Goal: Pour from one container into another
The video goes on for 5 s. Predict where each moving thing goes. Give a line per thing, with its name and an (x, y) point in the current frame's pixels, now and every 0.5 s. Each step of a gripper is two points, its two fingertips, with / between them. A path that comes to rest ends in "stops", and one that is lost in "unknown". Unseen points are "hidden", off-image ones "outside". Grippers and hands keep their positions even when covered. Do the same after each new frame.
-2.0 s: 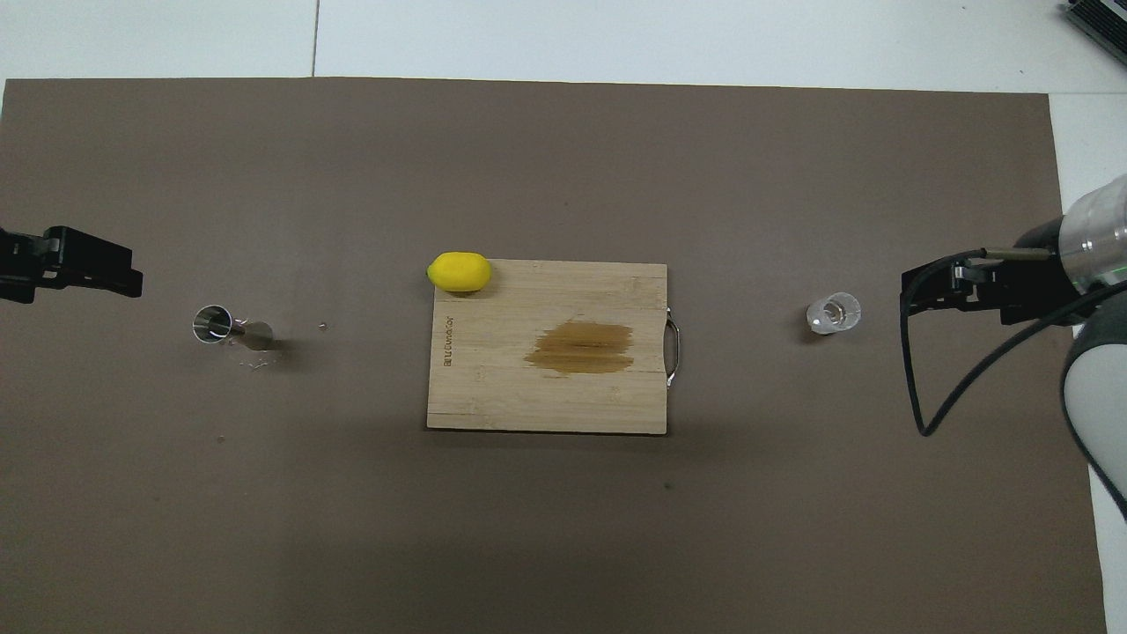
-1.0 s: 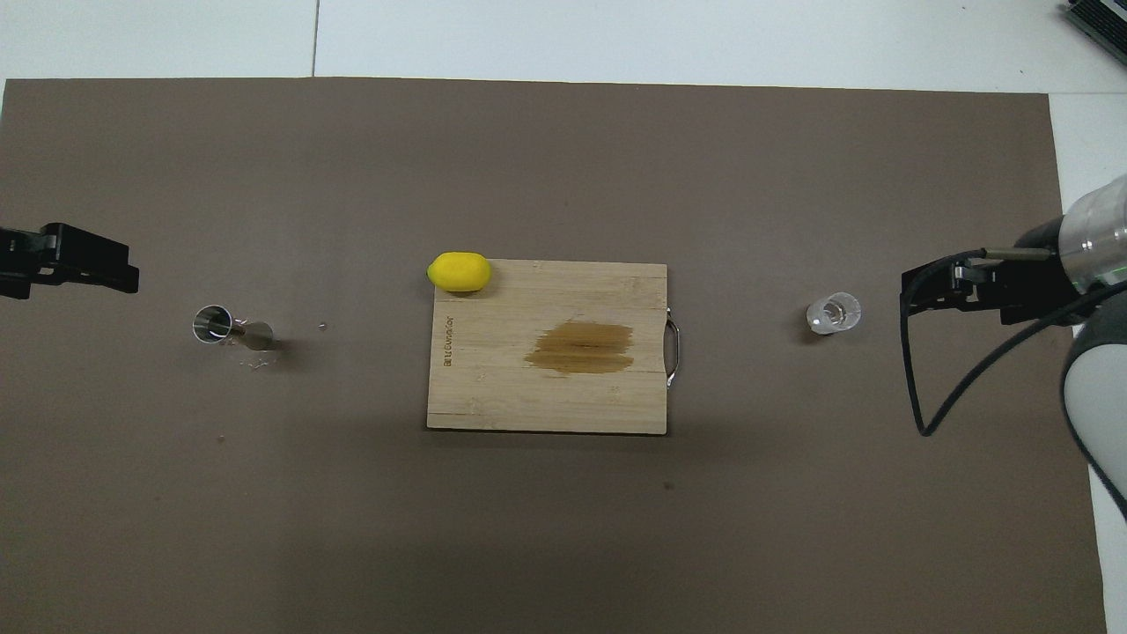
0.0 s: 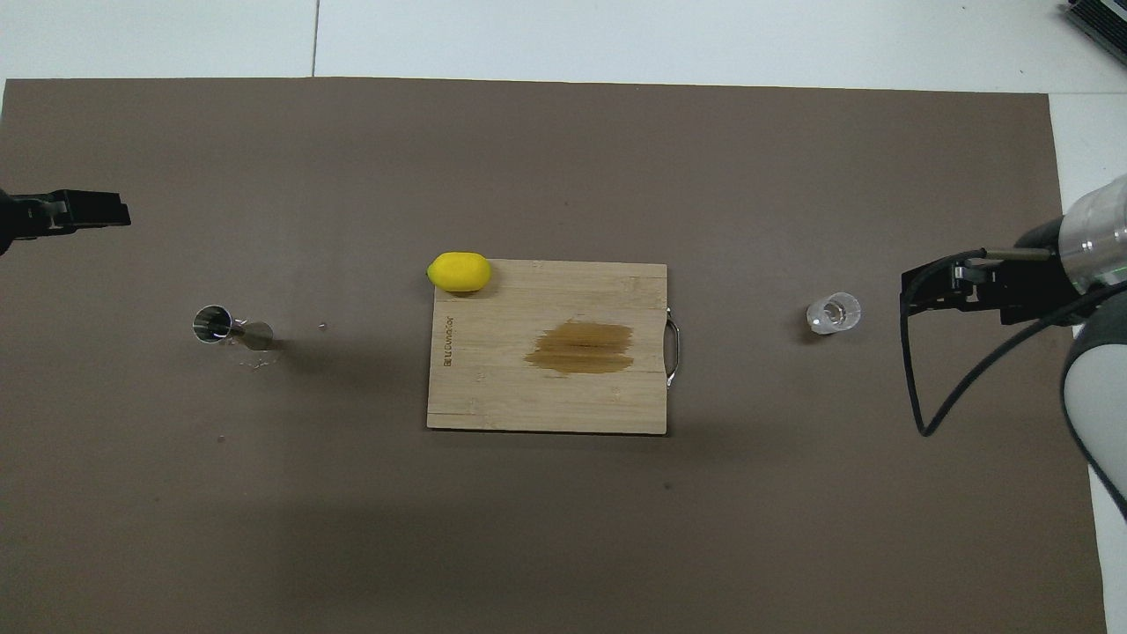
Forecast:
robot's left gripper: (116, 216)/(27, 230) (161, 206)/(78, 220) (207, 225)/(126, 234) (274, 284)/(193, 284) (230, 291)/(167, 265) (170, 295)/(125, 258) (139, 285)/(112, 238) (142, 301)/(133, 240) (148, 326)/(142, 255) (180, 348)/(174, 278) (187, 353)/(181, 284)

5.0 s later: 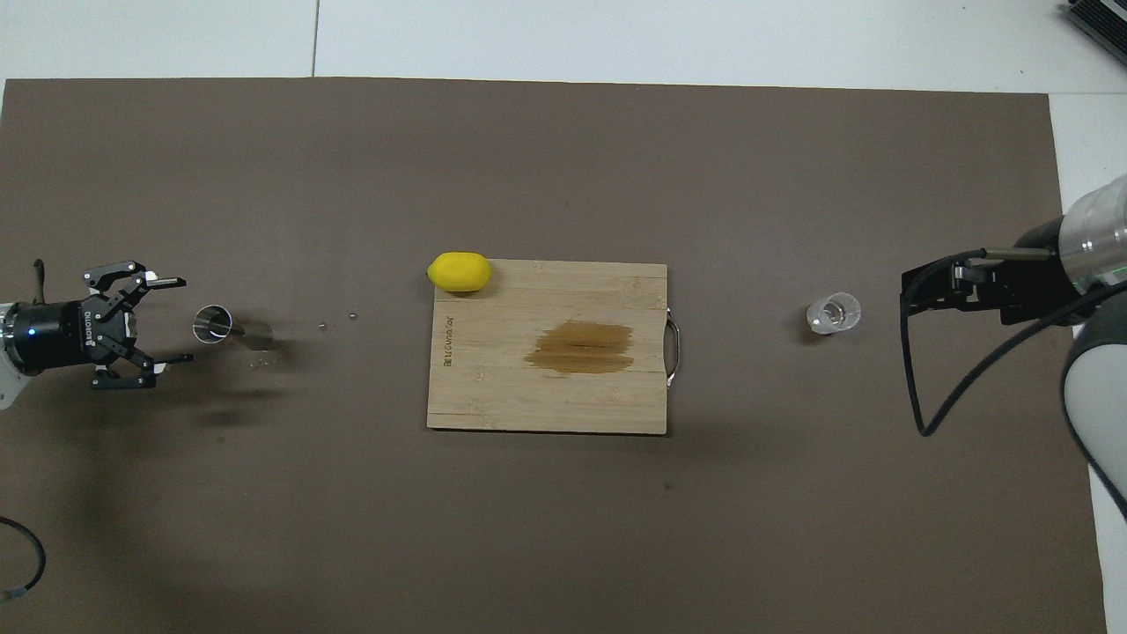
steel jigger: (222, 328) (222, 328) (222, 328) (222, 328) (222, 328) (225, 327) (292, 314) (360, 301) (439, 300) (527, 308) (580, 315)
robot's left gripper: (187, 353)/(180, 284) (203, 363)/(197, 296) (215, 366)/(210, 301) (218, 362)/(212, 297) (227, 345)/(223, 306) (228, 342)/(224, 306) (234, 331)/(229, 294) (324, 316)/(324, 276) (425, 319)/(426, 279) (549, 324)/(545, 284) (606, 333)/(597, 296)
robot's right gripper: (1001, 312)/(908, 304) (1001, 312)/(908, 304) (1001, 312)/(908, 304) (1001, 312)/(908, 304) (1001, 312)/(908, 304) (1001, 312)/(908, 304) (1001, 312)/(908, 304) (1004, 312)/(910, 304) (1006, 313)/(912, 304) (1007, 318)/(922, 293) (950, 325)/(895, 268)

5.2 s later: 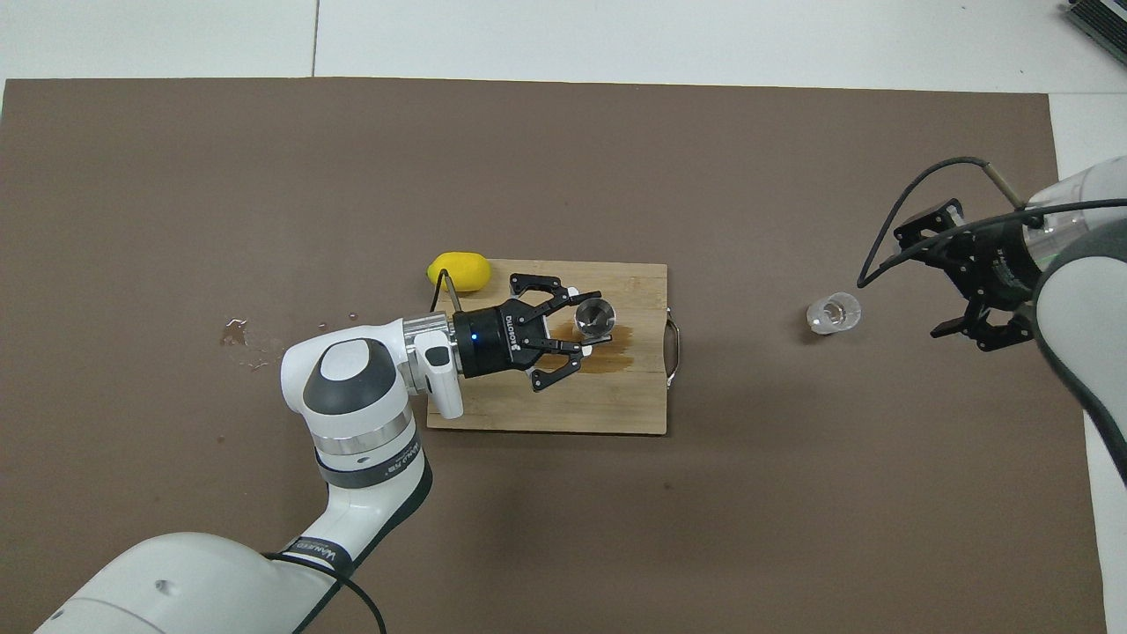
clear shot glass: (833, 315) (833, 315) (833, 315) (833, 315) (832, 310) (811, 299) (742, 299) (661, 311) (643, 298) (632, 304) hidden
robot's left gripper: (612, 334)/(602, 297) (615, 333)/(604, 297) (613, 341)/(599, 290) (605, 346)/(586, 280) (576, 322)/(556, 254) (509, 325)/(497, 251) (386, 377)/(392, 301) (268, 404)/(288, 328) (181, 418)/(202, 338) (175, 440)/(165, 361) (163, 440)/(104, 384)
robot's right gripper: (919, 324)/(880, 261) (882, 311)/(870, 248) (865, 332)/(858, 272) (841, 339)/(835, 280) (821, 319)/(819, 287) (807, 307)/(806, 273) (724, 324)/(715, 289) (660, 335)/(649, 300) (650, 321)/(639, 285) (642, 327)/(629, 291) (642, 339)/(625, 306)

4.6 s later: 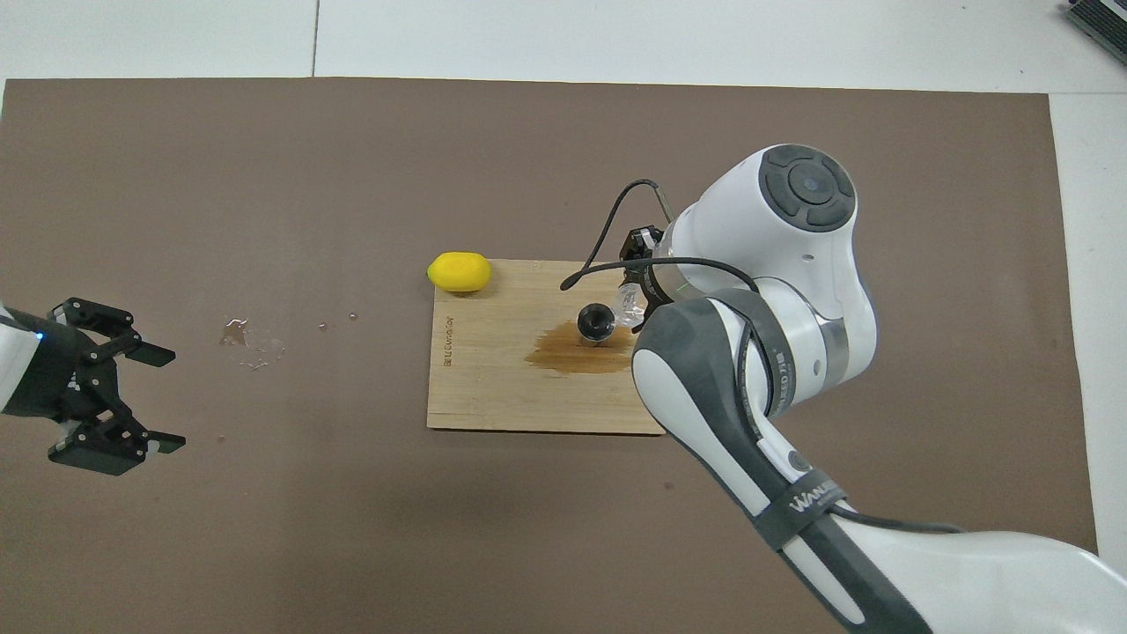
clear shot glass: (632, 305) hidden hidden hidden hidden hidden hidden hidden hidden (716, 307) (799, 322)
robot's left gripper: (174, 444)/(150, 369) (155, 426)/(84, 381) (48, 371)/outside outside (8, 340)/outside (25, 286)/outside (45, 258)/outside (61, 246)/outside (67, 252)/outside stops
robot's right gripper: (641, 334)/(627, 299) (645, 337)/(627, 304) (641, 330)/(622, 298) (638, 330)/(616, 299) (642, 326)/(619, 295) (638, 326)/(615, 295) (638, 324)/(616, 292) (641, 326)/(624, 292) (667, 323)/(654, 289) (735, 330)/(724, 298) (801, 339)/(791, 306)

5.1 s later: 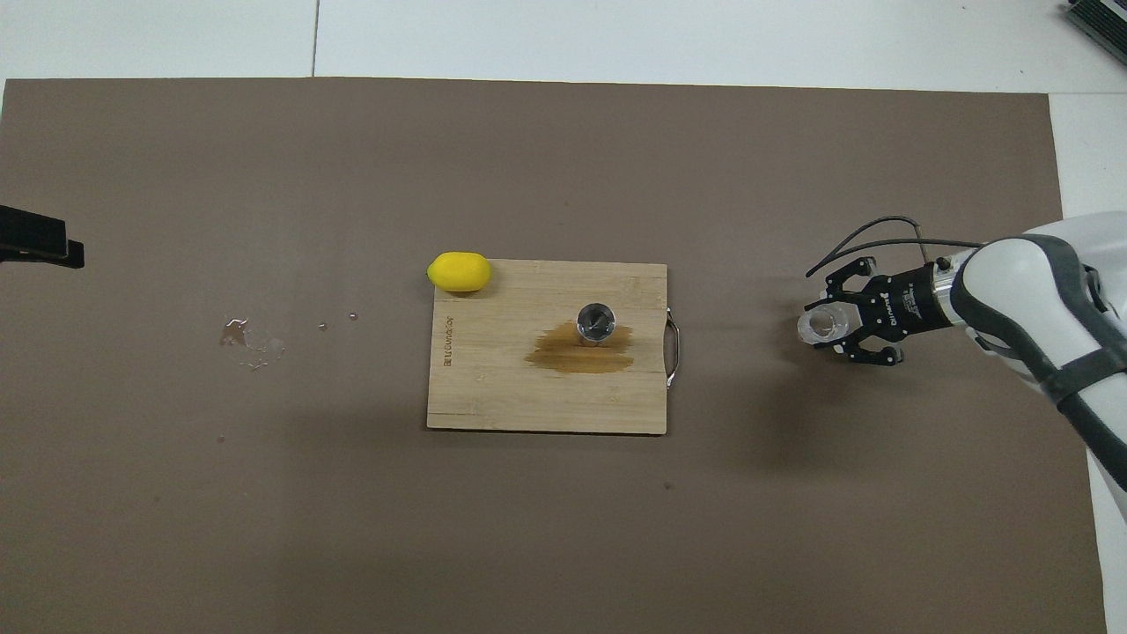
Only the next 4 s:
clear shot glass: (822, 326) (842, 329) stops
robot's right gripper: (814, 342)/(804, 309) (843, 350)/(834, 315) (866, 354)/(851, 295) (888, 343)/(849, 285) (908, 305)/(832, 277) (1016, 283)/(918, 272) (1055, 304)/(955, 300) (1047, 308)/(948, 305) (1032, 313)/(935, 308)

